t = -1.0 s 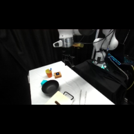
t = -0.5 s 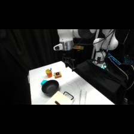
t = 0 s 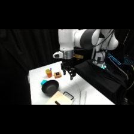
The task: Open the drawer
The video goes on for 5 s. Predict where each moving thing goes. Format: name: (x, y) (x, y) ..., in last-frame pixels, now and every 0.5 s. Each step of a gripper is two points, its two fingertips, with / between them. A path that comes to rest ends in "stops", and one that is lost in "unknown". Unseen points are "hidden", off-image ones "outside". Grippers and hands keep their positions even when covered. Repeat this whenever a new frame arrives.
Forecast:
wooden drawer with red front and black handle: (62, 101) (62, 101) (62, 101) (62, 101) (62, 101) (63, 101) (63, 101) (64, 100) (66, 97) (69, 93) (71, 91)
gripper: (65, 74)/(72, 79) (63, 80)/(70, 86) (64, 85)/(71, 91) (64, 88)/(70, 94) (62, 90)/(69, 96) (62, 91)/(68, 97) (62, 92)/(68, 97) (63, 91)/(69, 96) (66, 88)/(72, 93) (69, 84)/(75, 88) (72, 82)/(77, 86)

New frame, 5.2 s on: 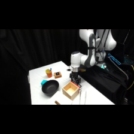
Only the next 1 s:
gripper: (72, 81)/(77, 85) (73, 79)/(79, 83) (73, 74)/(80, 78)

